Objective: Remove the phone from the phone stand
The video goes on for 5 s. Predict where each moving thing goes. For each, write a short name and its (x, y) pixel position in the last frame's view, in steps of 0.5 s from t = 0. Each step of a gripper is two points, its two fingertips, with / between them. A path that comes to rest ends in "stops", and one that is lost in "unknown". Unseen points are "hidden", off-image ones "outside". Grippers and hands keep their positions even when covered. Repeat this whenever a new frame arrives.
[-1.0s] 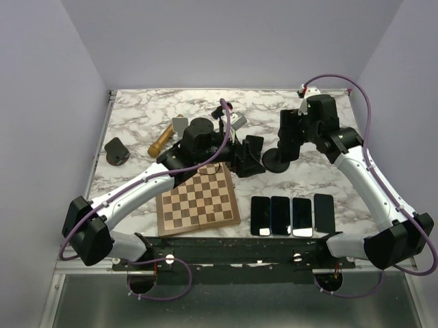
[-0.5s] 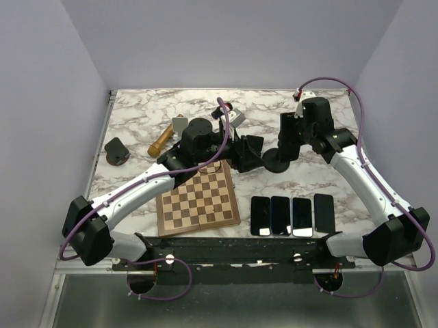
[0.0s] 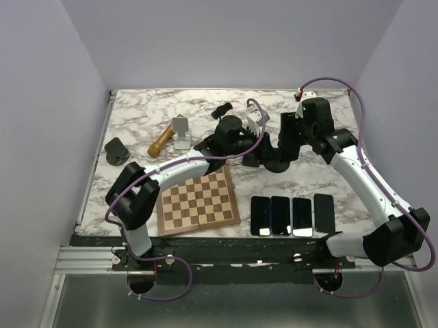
black phone: (289, 137) (289, 137) (289, 136) (288, 136) (289, 137) (293, 138) (296, 139) (313, 140) (333, 135) (340, 143) (349, 184)
robot's left gripper: (274, 149)/(281, 156) (278, 142)/(284, 146) (282, 143)/(282, 143) (277, 143)/(277, 143) (276, 139)/(276, 139) (280, 140)/(280, 140) (273, 141)/(281, 144) (252, 130)/(263, 136) (205, 133)/(221, 146) (186, 139)/(205, 150) (178, 136)/(197, 148)
robot's right gripper: (280, 136)/(299, 134) (280, 136)/(299, 134) (280, 135)/(300, 133) (279, 135)/(298, 132) (271, 142)/(288, 136) (275, 142)/(293, 138) (287, 137)/(307, 133) (304, 135)/(327, 134) (336, 135)/(360, 137) (355, 143)/(376, 145) (344, 175)/(363, 171)

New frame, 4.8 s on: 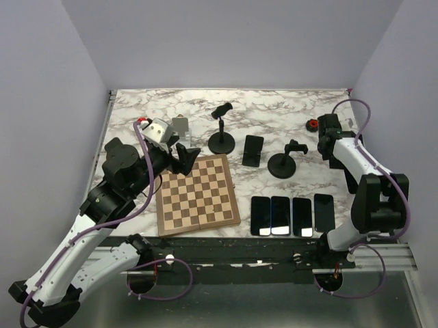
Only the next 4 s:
black phone: (350, 175) (346, 197) (346, 200) (347, 201) stops
robot's left gripper: (180, 137)/(200, 148) (176, 137)/(197, 150) (174, 137)/(196, 150) (174, 137)/(196, 150) (174, 136)/(196, 149) (175, 137)/(197, 150) (174, 136)/(197, 149) (173, 137)/(198, 148) (155, 139)/(182, 145)
robot's right gripper: (348, 167)/(367, 164) (340, 191)/(359, 188) (339, 195)/(358, 191) (340, 197)/(359, 192) (339, 199)/(359, 193) (338, 198)/(361, 192) (343, 170)/(370, 169) (345, 157)/(376, 158) (329, 158)/(358, 158)

